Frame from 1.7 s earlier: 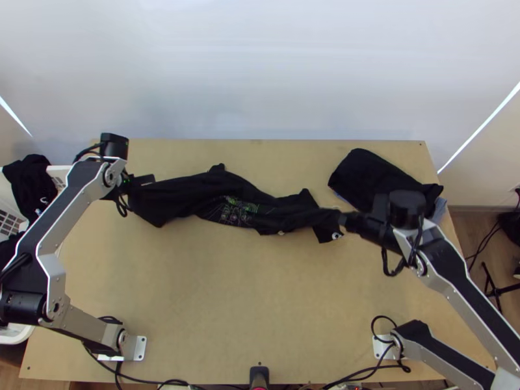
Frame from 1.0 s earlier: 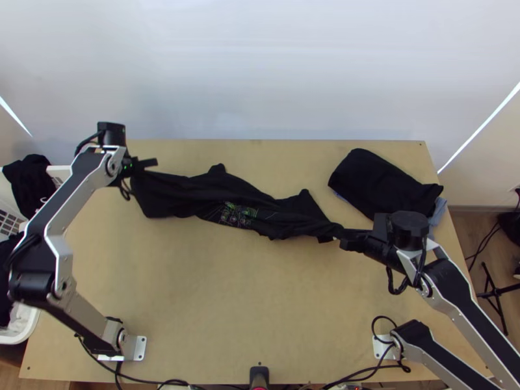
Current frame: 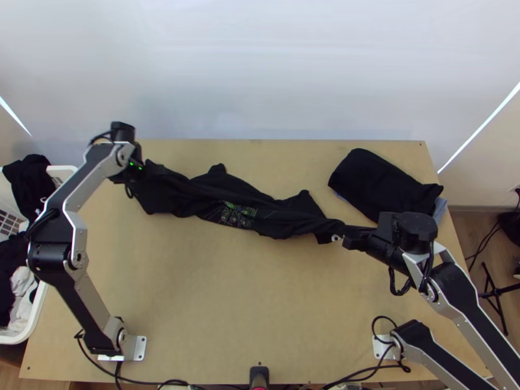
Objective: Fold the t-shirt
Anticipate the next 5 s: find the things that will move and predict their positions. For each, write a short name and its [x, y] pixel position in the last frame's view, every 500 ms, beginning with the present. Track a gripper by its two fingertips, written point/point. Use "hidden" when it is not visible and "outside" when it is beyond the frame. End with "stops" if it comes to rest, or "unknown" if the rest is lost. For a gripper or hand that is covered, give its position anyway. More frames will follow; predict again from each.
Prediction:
black t-shirt with colourful print: [228, 202] [228, 202] [228, 202] [228, 202] [228, 202] [228, 202] [230, 198] [230, 195] [229, 191] [232, 200] [238, 228]
robot's left gripper: [135, 180]/[160, 178] [159, 179]/[160, 179] [147, 194]/[155, 195] [136, 176]/[153, 178] [134, 175]/[147, 174] [141, 178]/[145, 178] [124, 154]/[124, 154] [57, 106]/[57, 106] [16, 91]/[16, 91] [117, 197]/[117, 197] [141, 258]/[141, 258]
robot's right gripper: [339, 227]/[339, 227] [340, 226]/[340, 226] [340, 225]/[340, 225] [340, 224]/[340, 224] [341, 225]/[341, 225] [342, 224]/[342, 224] [344, 210]/[344, 210] [372, 126]/[372, 127] [389, 71]/[389, 71] [361, 180]/[361, 180] [354, 196]/[354, 196]

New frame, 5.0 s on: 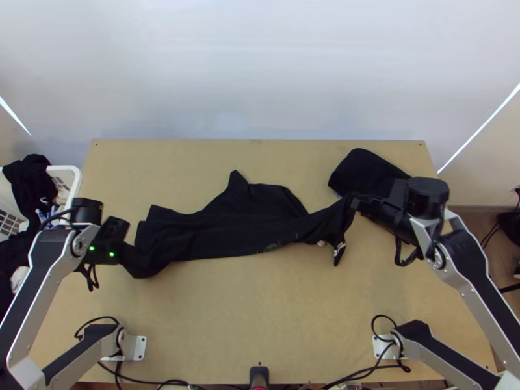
black t-shirt with colourful print: [238, 228] [237, 231] [236, 232] [236, 232] [236, 232] [236, 232] [236, 232] [236, 232] [236, 232] [236, 232] [224, 198]
robot's left gripper: [141, 258]/[141, 258] [161, 263]/[171, 272] [155, 218]/[174, 222] [136, 219]/[156, 218] [137, 231]/[154, 231] [141, 233]/[154, 233] [143, 234]/[153, 234] [150, 231]/[150, 231] [132, 231]/[149, 232] [147, 234]/[149, 234] [134, 153]/[134, 153]
robot's right gripper: [354, 196]/[354, 196] [351, 191]/[351, 191] [346, 190]/[347, 190] [342, 190]/[342, 190] [342, 189]/[342, 189] [347, 188]/[347, 188] [350, 188]/[350, 188] [352, 187]/[352, 187] [352, 188]/[352, 188] [352, 188]/[352, 188] [350, 171]/[350, 171]

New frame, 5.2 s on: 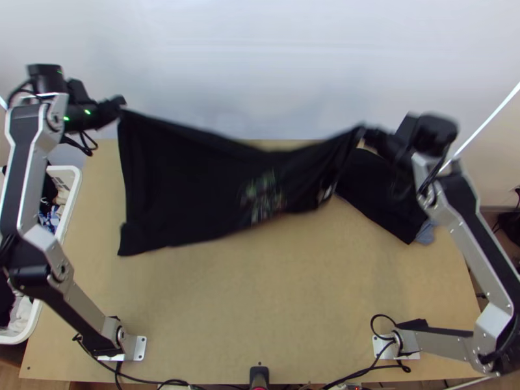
black t-shirt with colourful print: [219, 184] [232, 132] [253, 166] [253, 213] [258, 219] [251, 219] [244, 219] [241, 184] [238, 150] [235, 115] [238, 80]
robot's left gripper: [123, 115]/[123, 115] [64, 86]/[64, 86] [57, 110]/[57, 110] [110, 169]/[110, 169] [146, 190]/[146, 190] [156, 182]/[156, 182] [157, 173]/[157, 173] [149, 160]/[149, 160] [119, 102]/[119, 102] [67, 53]/[67, 53] outside
robot's right gripper: [360, 127]/[360, 128] [414, 43]/[414, 44] [431, 85]/[431, 85] [388, 158]/[388, 158] [374, 177]/[374, 177] [372, 187]/[372, 187] [371, 202]/[371, 202] [377, 187]/[377, 187] [384, 108]/[385, 108] [406, 30]/[406, 30] outside

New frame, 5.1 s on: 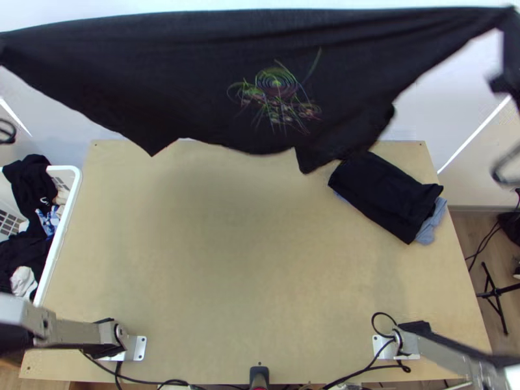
black t-shirt with colourful print: [239, 73] [237, 179] [233, 219] [228, 217] [223, 214] [221, 211] stops
robot's left gripper: outside outside [11, 136]/[11, 136] [82, 149]/[82, 149] [112, 129]/[112, 129] [109, 135]/[129, 127] [88, 131]/[112, 121] [71, 155]/[98, 146] [67, 159]/[94, 151] [62, 164]/[90, 157] [63, 206]/[90, 207]
robot's right gripper: [507, 5]/[507, 5] outside [411, 187]/[411, 187] [340, 166]/[340, 166] [333, 138]/[333, 138] [336, 133]/[356, 141] [334, 170]/[356, 185] [333, 249]/[348, 260] [323, 269]/[334, 275] [313, 266]/[323, 271] [316, 266]/[316, 266]

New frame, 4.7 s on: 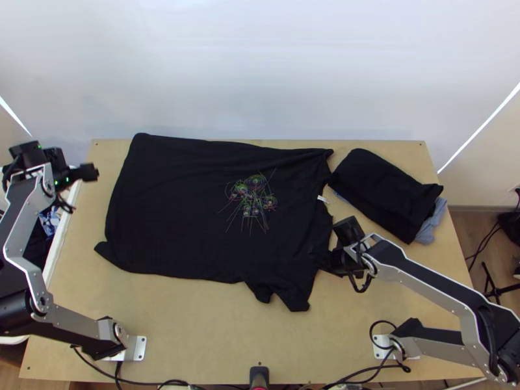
black t-shirt with colourful print: [219, 212] [219, 212] [219, 212] [219, 212] [219, 212] [220, 212] [221, 205] [225, 168] [231, 120] [248, 85] [266, 142]
robot's left gripper: [62, 174]/[92, 170] [66, 224]/[90, 227] [78, 243]/[93, 248] [91, 243]/[103, 250] [97, 247]/[106, 253] [96, 249]/[103, 254] [97, 235]/[97, 235] [70, 172]/[70, 172] [50, 91]/[50, 91] outside outside
robot's right gripper: [314, 266]/[318, 268] [316, 265]/[316, 265] [317, 262]/[317, 263] [317, 262]/[317, 262] [318, 261]/[318, 261] [318, 261]/[318, 261] [325, 241]/[325, 241] [343, 171]/[343, 171] [356, 73]/[356, 73] outside outside

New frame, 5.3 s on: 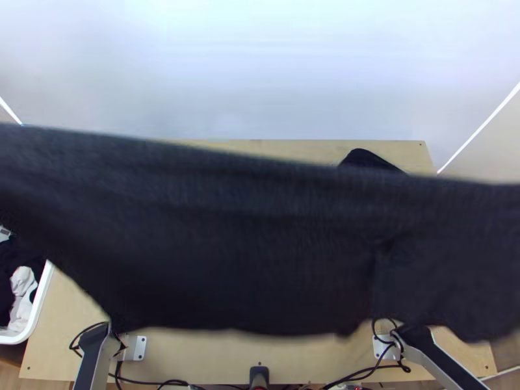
black t-shirt with colourful print: [262, 239] [227, 282] [240, 258] [241, 250] [240, 244] [240, 240] [240, 239] [240, 243] [240, 246] [240, 249] [240, 251]
robot's left gripper: outside [29, 154]/[29, 154] [88, 160]/[88, 160] [108, 158]/[108, 158] [113, 156]/[113, 156] [115, 155]/[115, 155] [120, 159]/[120, 159] [119, 169]/[119, 169] [112, 179]/[112, 179] [112, 187]/[112, 187] [118, 199]/[118, 199]
robot's right gripper: outside [412, 176]/[412, 176] [348, 177]/[348, 177] [344, 155]/[344, 155] [342, 155]/[342, 155] [338, 151]/[338, 151] [338, 155]/[338, 155] [344, 163]/[344, 163] [347, 178]/[347, 178] [341, 192]/[341, 192] [343, 205]/[343, 205]

